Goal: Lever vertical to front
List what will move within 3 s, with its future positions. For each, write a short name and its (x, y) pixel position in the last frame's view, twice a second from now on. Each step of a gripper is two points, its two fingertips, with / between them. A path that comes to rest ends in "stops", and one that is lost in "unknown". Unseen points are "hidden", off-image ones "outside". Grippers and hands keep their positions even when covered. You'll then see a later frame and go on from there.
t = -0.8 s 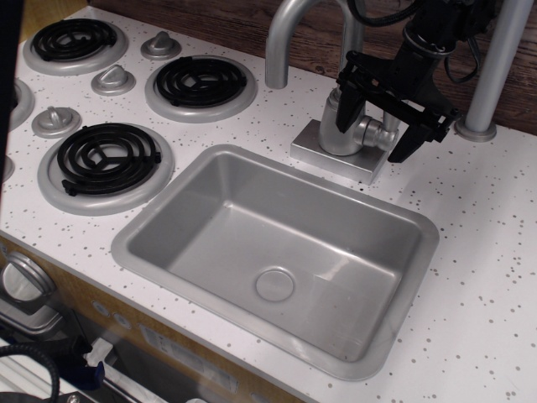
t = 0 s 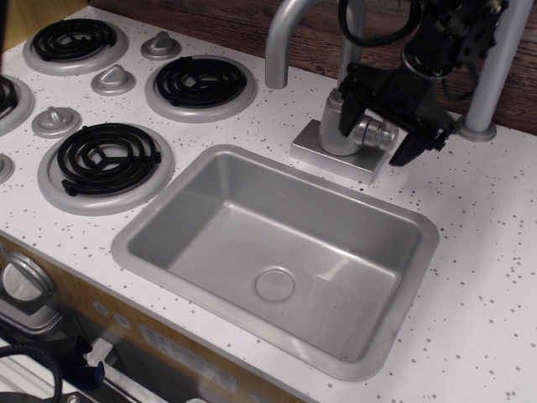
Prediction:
silver faucet lever: (388, 116) (388, 116) (388, 116) (389, 116) (383, 128) (376, 145) (373, 158)
black robot gripper: (344, 136)/(394, 165) (350, 121)/(398, 150) (358, 108)/(398, 132) (369, 108)/(399, 126) (361, 139)/(388, 152) (349, 175)/(376, 185) (346, 197)/(372, 207)

